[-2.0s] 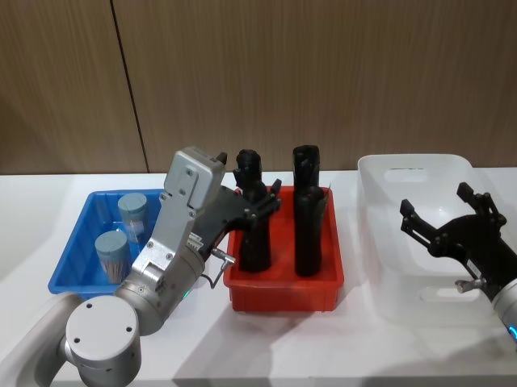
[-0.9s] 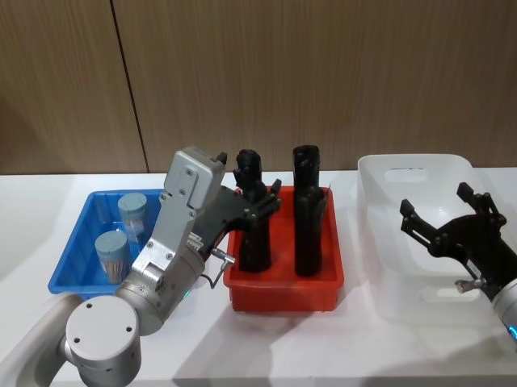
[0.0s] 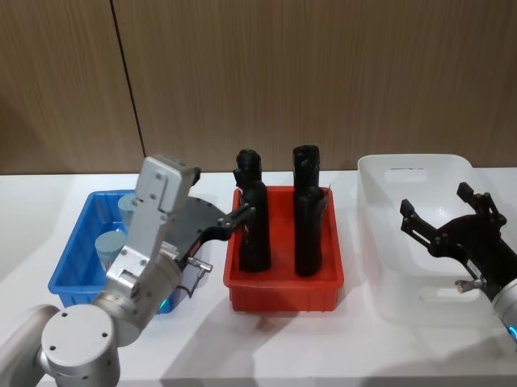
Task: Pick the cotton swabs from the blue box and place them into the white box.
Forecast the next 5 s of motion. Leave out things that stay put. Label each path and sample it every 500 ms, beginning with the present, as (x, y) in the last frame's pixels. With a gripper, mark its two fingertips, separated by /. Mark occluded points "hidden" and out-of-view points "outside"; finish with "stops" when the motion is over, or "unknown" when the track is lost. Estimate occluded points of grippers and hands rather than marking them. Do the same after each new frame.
robot's left gripper: (194, 174)/(245, 195) (152, 189)/(204, 204) (110, 212)/(162, 217) (88, 222)/(139, 224) (89, 223)/(138, 223) (78, 238)/(128, 235) (71, 244)/(121, 240) (78, 244)/(126, 242) (85, 249)/(132, 247) (86, 250)/(132, 249) (89, 248)/(134, 248)

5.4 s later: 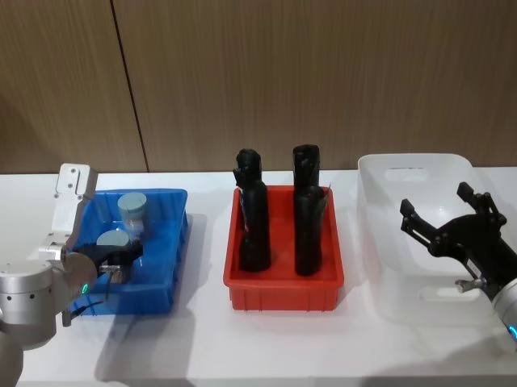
cotton swab jar with blue lid: (115, 256) (122, 252) (141, 241) (164, 229) (186, 218) (216, 221) (246, 226) (271, 225) (289, 222) (297, 220) (299, 220)
robot's left gripper: (99, 246)/(134, 248) (106, 243)/(135, 245) (119, 218)/(149, 221) (141, 202)/(172, 207) (169, 199)/(199, 208) (207, 205)/(234, 216) (238, 205)/(260, 219) (269, 202)/(285, 221) (292, 198)/(303, 218) (299, 196)/(309, 217) (301, 196)/(311, 217)
robot's right gripper: (406, 206)/(460, 189) (406, 206)/(460, 189) (406, 206)/(460, 189) (406, 206)/(460, 189) (406, 206)/(460, 189) (406, 206)/(460, 189) (406, 206)/(460, 189) (406, 206)/(460, 189) (406, 206)/(460, 189) (402, 208)/(456, 190) (388, 218)/(436, 193)

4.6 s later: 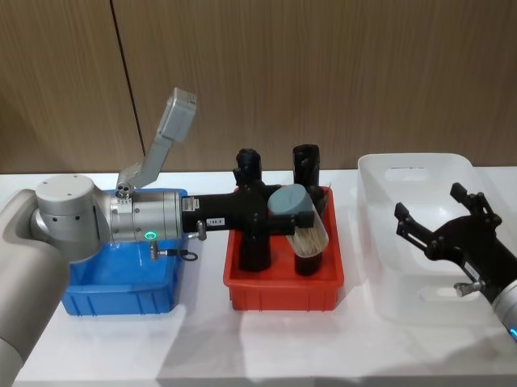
robot's right gripper: (399, 209)/(453, 190) (384, 221)/(431, 195) (364, 231)/(402, 197) (336, 233)/(367, 196) (317, 237)/(346, 200) (314, 246)/(342, 211) (310, 248)/(339, 214) (302, 247)/(330, 214) (295, 244)/(322, 210) (290, 242)/(317, 209) (285, 247)/(311, 215)

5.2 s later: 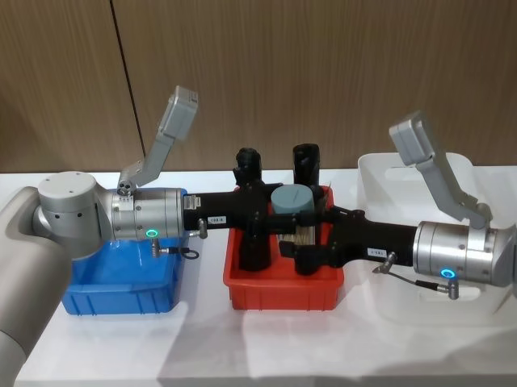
cotton swab jar with blue lid: (294, 222) (294, 222) (293, 222) (293, 224) (307, 222) (344, 212) (381, 201) (413, 202) (424, 250) (431, 279) (431, 279)
robot's right gripper: (283, 248)/(309, 216) (281, 242)/(304, 216) (281, 240)/(298, 220) (281, 242)/(297, 222) (295, 242)/(311, 222) (325, 239)/(342, 221) (365, 221)/(384, 205) (404, 208)/(425, 193) (412, 220)/(440, 201) (408, 226)/(442, 202) (400, 226)/(436, 202)

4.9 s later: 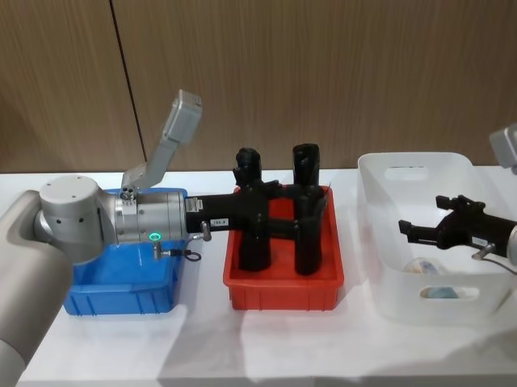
robot's left gripper: (297, 191)/(314, 223) (291, 192)/(315, 224) (283, 189)/(312, 222) (273, 184)/(307, 217) (260, 177)/(299, 208) (245, 169)/(289, 199) (226, 160)/(276, 187) (221, 158)/(272, 184) stops
robot's right gripper: (403, 226)/(438, 203) (391, 224)/(432, 200) (391, 216)/(438, 195) (404, 206)/(458, 189) (406, 205)/(461, 189) (406, 206)/(460, 189) (406, 206)/(460, 189) (406, 206)/(460, 189) (405, 206)/(460, 189) (390, 214)/(440, 195) (369, 219)/(415, 199)

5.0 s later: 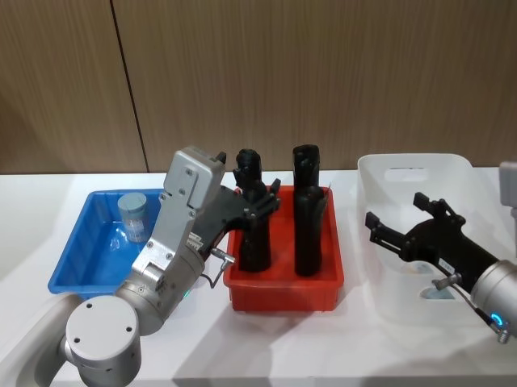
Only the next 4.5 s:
robot's right gripper: (369, 219)/(415, 199) (351, 224)/(393, 204) (334, 231)/(372, 209) (322, 229)/(357, 205) (318, 231)/(352, 205) (318, 233)/(351, 206) (311, 230)/(343, 203) (304, 229)/(335, 202) (299, 226)/(330, 200) (298, 221)/(330, 195)

